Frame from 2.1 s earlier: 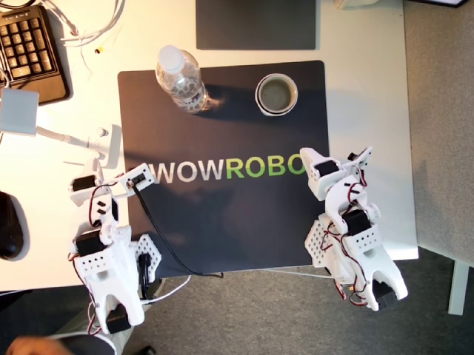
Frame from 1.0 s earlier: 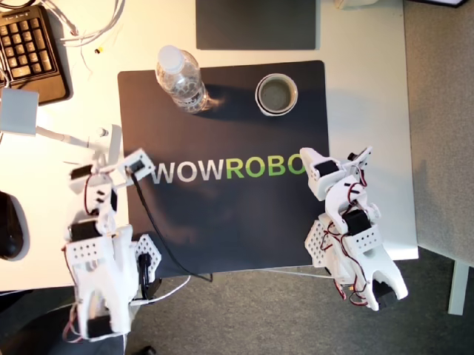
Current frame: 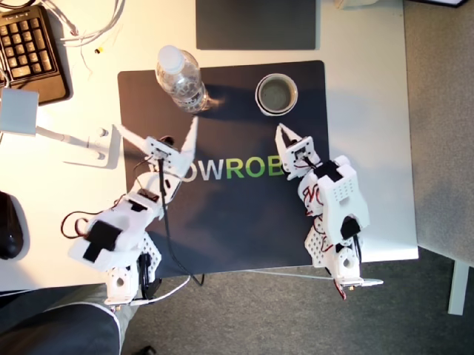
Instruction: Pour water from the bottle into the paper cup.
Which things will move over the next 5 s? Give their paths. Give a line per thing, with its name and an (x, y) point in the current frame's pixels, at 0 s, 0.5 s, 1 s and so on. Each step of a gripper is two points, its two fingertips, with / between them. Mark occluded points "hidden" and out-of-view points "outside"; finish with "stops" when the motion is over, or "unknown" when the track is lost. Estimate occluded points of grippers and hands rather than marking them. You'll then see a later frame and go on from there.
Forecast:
clear plastic water bottle: (182, 81) (177, 75) (193, 67) (207, 45) (220, 38) (183, 37) (166, 36) (164, 37) (166, 43) (168, 49) (168, 53)
paper cup: (276, 95) (276, 95) (276, 89) (267, 104) (256, 126) (270, 91) (269, 95) (255, 119) (254, 114) stops
left gripper: (115, 124)/(196, 117) (118, 81)/(204, 72) (170, 64)/(204, 67) (190, 30)/(209, 45) (210, 13)/(212, 33) (192, 12)/(193, 32) (182, 15)/(184, 35) (181, 19)/(183, 39) (181, 26)/(184, 45) (183, 33)/(184, 52) (184, 37)/(184, 55)
right gripper: (278, 126)/(281, 124) (259, 122)/(298, 98) (251, 103)/(287, 72) (245, 114)/(278, 84) (235, 138)/(265, 104) (246, 102)/(279, 71) (243, 107)/(279, 75) (232, 130)/(264, 96) (232, 126)/(262, 94) (232, 123)/(262, 89) (230, 126)/(261, 92)

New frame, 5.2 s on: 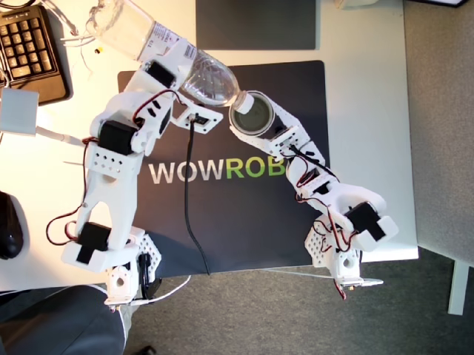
clear plastic water bottle: (168, 54) (165, 50) (169, 55) (166, 65) (163, 69) (161, 69) (161, 70) (160, 70) stops
paper cup: (252, 114) (250, 119) (249, 117) (251, 114) (253, 117) (254, 125) (250, 132) (249, 130) (247, 128) stops
left gripper: (184, 38)/(184, 57) (181, 34)/(183, 53) (185, 40)/(185, 58) (183, 50)/(183, 68) (180, 55)/(181, 72) (178, 55)/(179, 73) (178, 55)/(179, 73) (177, 57)/(178, 75) stops
right gripper: (230, 127)/(261, 93) (228, 131)/(261, 98) (227, 130)/(259, 96) (229, 126)/(260, 93) (231, 130)/(262, 96) (231, 138)/(262, 104) (228, 145)/(258, 110) (227, 144)/(257, 109) (225, 141)/(255, 106) stops

